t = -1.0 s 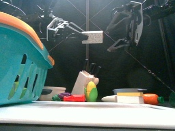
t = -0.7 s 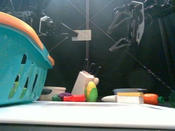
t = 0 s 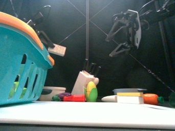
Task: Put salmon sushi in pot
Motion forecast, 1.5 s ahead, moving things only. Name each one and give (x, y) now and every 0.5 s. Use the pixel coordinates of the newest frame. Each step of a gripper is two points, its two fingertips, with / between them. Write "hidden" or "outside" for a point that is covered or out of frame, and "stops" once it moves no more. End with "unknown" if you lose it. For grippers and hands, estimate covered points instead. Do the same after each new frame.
salmon sushi block: (57, 50) (54, 69) (54, 81) hidden
left gripper: (53, 47)/(54, 46) (50, 66)/(51, 65) (51, 78)/(53, 77) (51, 81)/(54, 78)
right gripper: (106, 40)/(110, 56) (106, 48)/(110, 62) (106, 48)/(110, 62) (106, 50)/(110, 64)

